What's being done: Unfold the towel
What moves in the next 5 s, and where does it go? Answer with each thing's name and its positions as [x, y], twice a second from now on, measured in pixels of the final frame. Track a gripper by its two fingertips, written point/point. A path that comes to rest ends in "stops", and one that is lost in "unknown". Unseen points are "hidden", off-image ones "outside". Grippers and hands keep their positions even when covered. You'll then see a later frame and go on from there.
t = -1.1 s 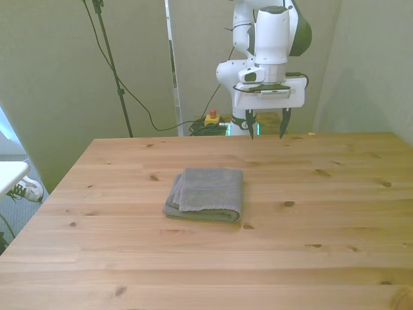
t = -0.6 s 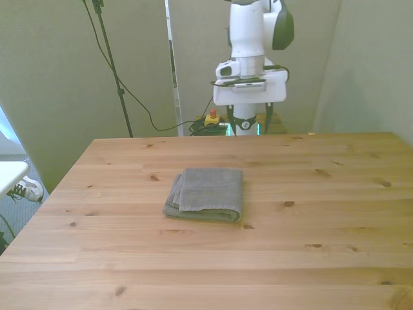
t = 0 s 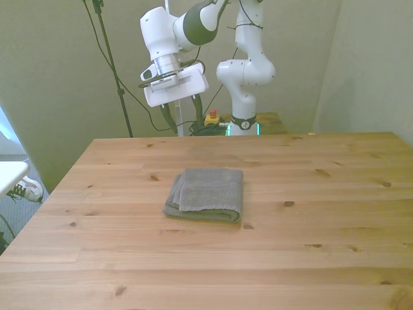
gray towel: [206, 194] [206, 194] [206, 194] [206, 194] [206, 194] [206, 194] [206, 194] [207, 196] [208, 196] [208, 194] [218, 191]
gripper: [177, 131]/[199, 125] [172, 141]/[194, 137] [162, 168]/[183, 165] [176, 169]/[197, 164] [184, 170]/[206, 163] [185, 172]/[207, 165] [184, 172]/[206, 165] [189, 171]/[201, 168] [192, 169]/[196, 168] [189, 161]/[189, 161] [238, 145]/[238, 145]

